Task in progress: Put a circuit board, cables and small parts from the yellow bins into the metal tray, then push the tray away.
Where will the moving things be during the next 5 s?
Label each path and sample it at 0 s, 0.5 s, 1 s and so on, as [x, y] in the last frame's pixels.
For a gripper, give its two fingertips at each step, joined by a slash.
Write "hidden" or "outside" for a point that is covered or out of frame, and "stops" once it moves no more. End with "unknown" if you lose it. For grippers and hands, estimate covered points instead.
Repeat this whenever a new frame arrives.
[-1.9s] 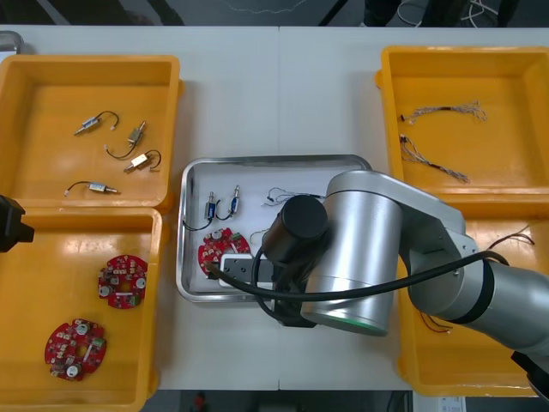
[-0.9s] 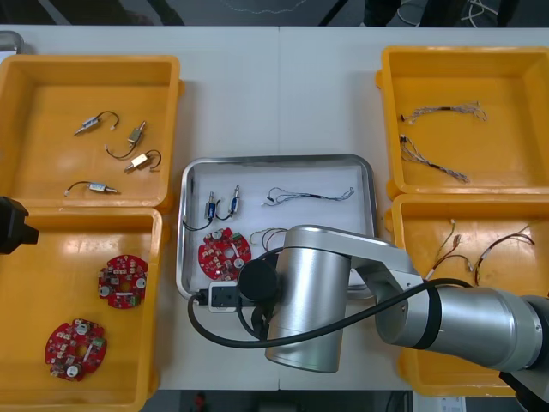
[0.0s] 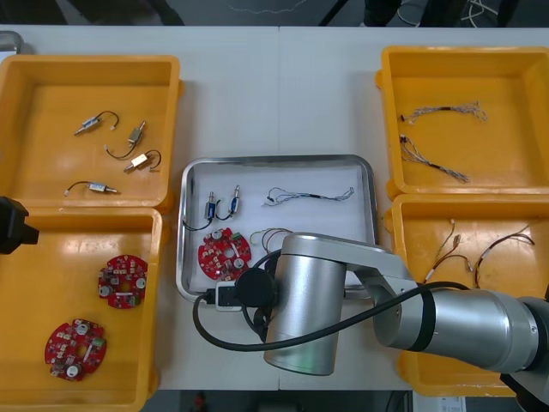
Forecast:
metal tray: [277, 227] [277, 227] [276, 223] [275, 209] [274, 187] [276, 163] [277, 139] [279, 123] [276, 109] [276, 102] [276, 95]
robot's right gripper: [281, 309]/[281, 280] [280, 309]/[279, 281] [280, 297]/[280, 288] [274, 280]/[274, 271] [277, 257]/[277, 249] [277, 222]/[277, 215] [278, 198]/[278, 191] [276, 182]/[277, 176] [272, 162]/[272, 156] [271, 145]/[271, 139] [269, 147]/[271, 129]

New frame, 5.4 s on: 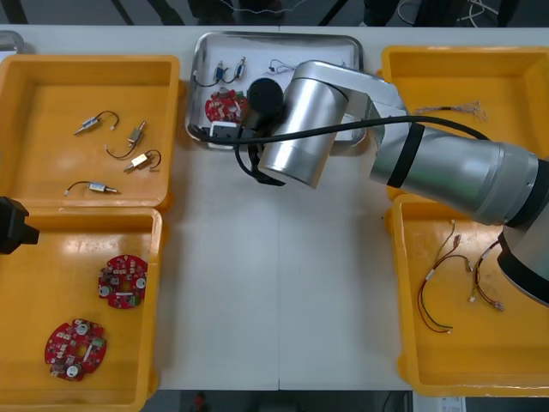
robot's right gripper: [263, 166]/[267, 140] [285, 181]/[295, 153] [315, 183]/[337, 160] [355, 185]/[384, 172] [415, 193]/[446, 190] [474, 220]/[507, 221] [505, 225]/[539, 229] [516, 229]/outside stops

